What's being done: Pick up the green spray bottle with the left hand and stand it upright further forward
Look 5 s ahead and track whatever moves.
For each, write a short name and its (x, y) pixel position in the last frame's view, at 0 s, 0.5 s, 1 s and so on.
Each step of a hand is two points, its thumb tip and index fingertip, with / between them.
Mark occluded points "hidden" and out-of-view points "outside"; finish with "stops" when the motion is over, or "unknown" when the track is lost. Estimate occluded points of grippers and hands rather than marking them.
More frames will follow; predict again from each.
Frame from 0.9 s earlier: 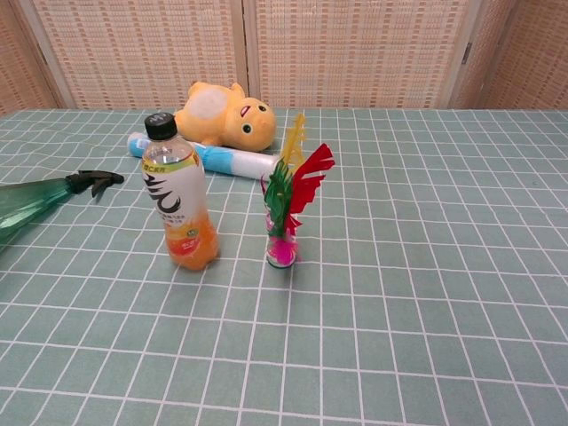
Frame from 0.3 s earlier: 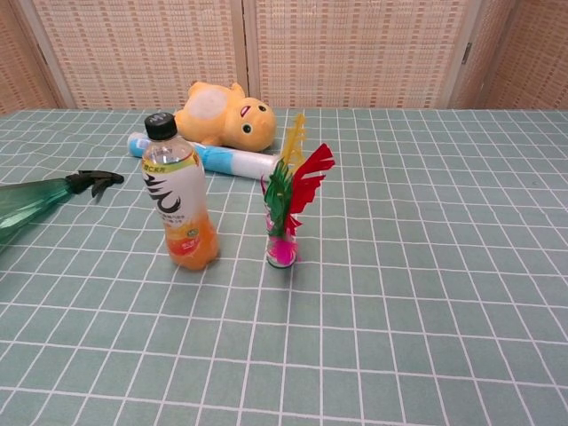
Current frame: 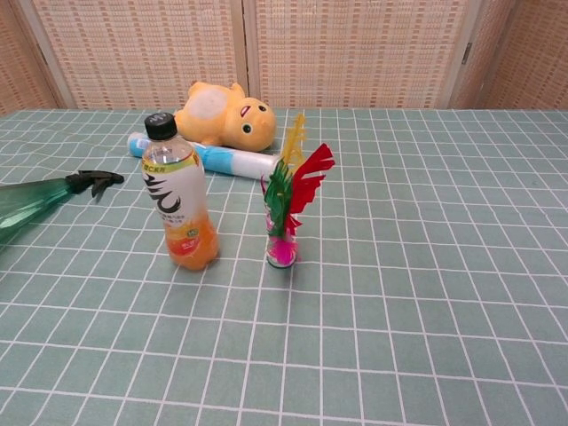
green spray bottle: (22, 203) (22, 203) (22, 203) (22, 203) (22, 203) (22, 203) (20, 203) (15, 203) (16, 199) (20, 172) (21, 137)
left robot hand: outside outside (53, 153)/(48, 103) (35, 145)/(25, 150) (51, 148)/(35, 181) (73, 165)/(52, 189) (74, 174)/(47, 197) (67, 176)/(41, 200) (68, 175)/(44, 199) (61, 150)/(40, 139) (45, 100)/(19, 69)

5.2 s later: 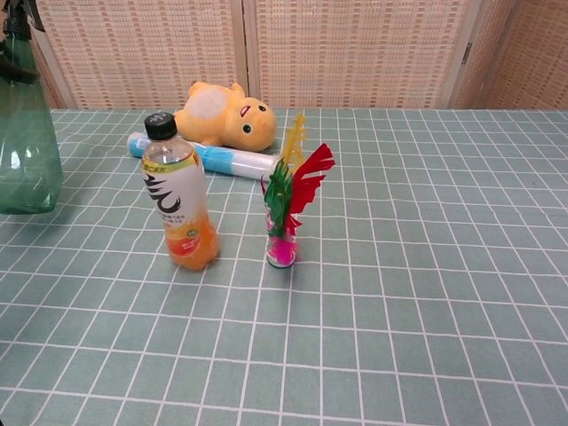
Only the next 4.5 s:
green spray bottle: (21, 124) (51, 100) (73, 91) (85, 94) (87, 101) (91, 112) stops
left robot hand: (38, 77)/(7, 47) (46, 45)/(14, 16) (57, 37)/(24, 9) (72, 44)/(39, 15) (75, 53)/(43, 23) (77, 67)/(40, 26) (82, 69)/(38, 10) (78, 72)/(30, 3) (65, 76)/(20, 3) outside

